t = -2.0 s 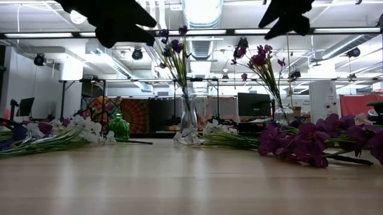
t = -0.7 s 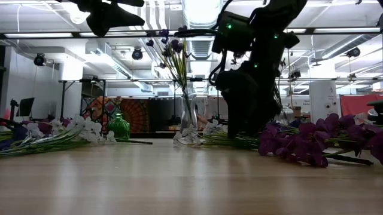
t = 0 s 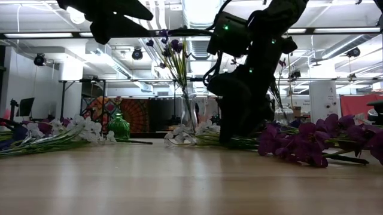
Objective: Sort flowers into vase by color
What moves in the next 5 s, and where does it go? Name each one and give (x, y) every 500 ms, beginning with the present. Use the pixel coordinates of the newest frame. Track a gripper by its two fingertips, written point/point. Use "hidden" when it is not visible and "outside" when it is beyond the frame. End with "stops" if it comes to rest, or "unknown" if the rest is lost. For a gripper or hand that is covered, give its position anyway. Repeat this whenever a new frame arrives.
white flower bunch: (236, 140) (238, 139) (232, 94) (225, 62) (219, 37) (213, 12) hidden hidden hidden hidden (122, 33)
robot's left gripper: (148, 33)/(151, 19) (150, 29)/(153, 15) (150, 19)/(148, 1) outside (192, 12)/outside (209, 11)/outside outside outside outside (131, 30)/(131, 30) (126, 54)/(126, 54)
robot's right gripper: (224, 147)/(235, 149) (228, 144)/(230, 145) (216, 99)/(217, 100) (206, 10)/(206, 12) outside outside outside outside outside outside/(215, 5) (218, 4)/(218, 19)

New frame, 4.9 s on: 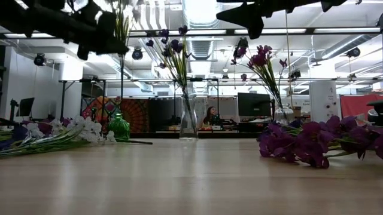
white flower bunch: (122, 31) (122, 41) (123, 51) (123, 59) (124, 64) (124, 71) (126, 81) (128, 86) stops
robot's left gripper: (127, 49)/(127, 49) (124, 56)/(124, 56) (127, 68)/(127, 68) (126, 69)/(127, 69) (126, 75)/(127, 75) (121, 83)/(126, 82) (104, 89)/(114, 87) (102, 68)/(111, 60) (99, 52)/(104, 38) (68, 81)/(75, 68) (41, 109)/(50, 100)
robot's right gripper: (217, 2)/(217, 16) (217, 6)/(218, 20) (218, 8)/(218, 22) (218, 9)/(218, 22) (218, 9)/(218, 22) (219, 12)/(219, 26) (220, 16)/(221, 29) (241, 38)/(244, 52) (273, 76)/(278, 85) (315, 100)/(322, 103) (333, 97)/(340, 103)

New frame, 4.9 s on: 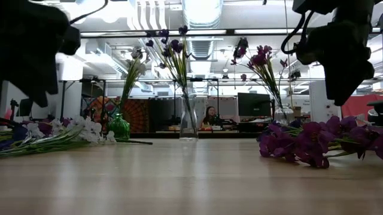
white flower bunch: (53, 140) (53, 140) (53, 140) (53, 140) (55, 139) (77, 136) (95, 123) (96, 112) (111, 78) (117, 142) (117, 142)
dark blue flower bunch: (7, 137) (7, 137) (7, 137) (7, 137) (8, 138) (15, 139) (31, 138) (38, 138) stops
robot's left gripper: (44, 105)/(52, 95) (49, 114)/(63, 109) (17, 122)/(32, 124) outside outside outside (5, 97)/(5, 97) (21, 59)/(21, 59) (47, 10)/(48, 10) outside (66, 28)/(65, 22)
robot's right gripper: (332, 97)/(339, 103) (330, 97)/(336, 103) (330, 97)/(334, 103) (329, 97)/(334, 102) (327, 96)/(331, 102) (324, 95)/(328, 101) (320, 94)/(323, 100) (306, 89)/(309, 96) (300, 88)/(304, 95) (283, 77)/(285, 85) (283, 77)/(284, 85)

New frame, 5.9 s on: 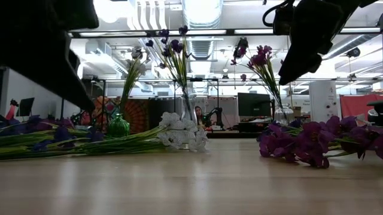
white flower bunch: (117, 142) (117, 142) (117, 142) (115, 143) (123, 141) (130, 96) (137, 51) (144, 6) (183, 6) (192, 6) (197, 6)
robot's left gripper: (91, 110)/(88, 109) (91, 136)/(88, 140) (90, 141)/(87, 144) (89, 154)/(85, 160) (85, 160)/(85, 161) (99, 84)/(99, 84) (117, 5)/(117, 5) outside outside outside outside
robot's right gripper: (281, 75)/(281, 83) (280, 75)/(280, 82) (278, 74)/(279, 81) (278, 74)/(279, 81) (278, 74)/(278, 81) (278, 74)/(278, 81) (258, 57)/(257, 66) (253, 49)/(250, 60) (242, 29)/(236, 40) (204, 11)/(200, 26) (186, 4)/(184, 18)

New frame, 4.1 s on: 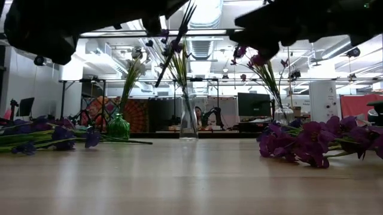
white flower bunch: (190, 7) (193, 6) (198, 6) (203, 7) (203, 19) (200, 21) (195, 23) (170, 26) (145, 29) (125, 32) (127, 40)
robot's left gripper: outside outside outside outside (200, 11)/outside (203, 12)/(209, 2) (205, 8)/(206, 7) outside (136, 17)/(136, 17) (131, 39)/(131, 39) (131, 49)/(131, 49)
robot's right gripper: (235, 23)/(230, 36) (195, 7)/(192, 22) (185, 5)/(184, 16) (187, 20)/(187, 20) (194, 43)/(194, 43) (193, 48)/(193, 48) (193, 47)/(194, 49) (201, 39)/(202, 47) (210, 22)/(210, 32) (207, 29)/(209, 38) (208, 30)/(209, 38)

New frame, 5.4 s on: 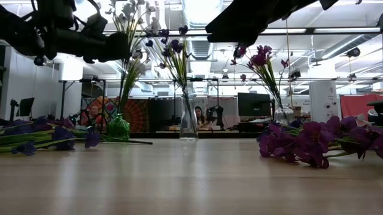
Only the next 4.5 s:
white flower bunch: (128, 45) (127, 46) (126, 48) (126, 54) (126, 62) (126, 66) (119, 67) stops
robot's left gripper: (130, 54)/(130, 54) (129, 51)/(129, 51) (128, 57)/(128, 57) (128, 61)/(130, 61) (127, 66)/(131, 66) (121, 76)/(129, 75) (112, 79)/(120, 79) (105, 76)/(115, 75) (95, 72)/(105, 70) (81, 53)/(93, 45)
robot's right gripper: (208, 31)/(209, 40) (207, 32)/(209, 40) (207, 32)/(209, 40) (207, 32)/(209, 40) (207, 32)/(209, 40) (208, 33)/(210, 42) (209, 35)/(210, 43) (209, 35)/(210, 43) (211, 39)/(212, 47) (255, 72)/(258, 80)

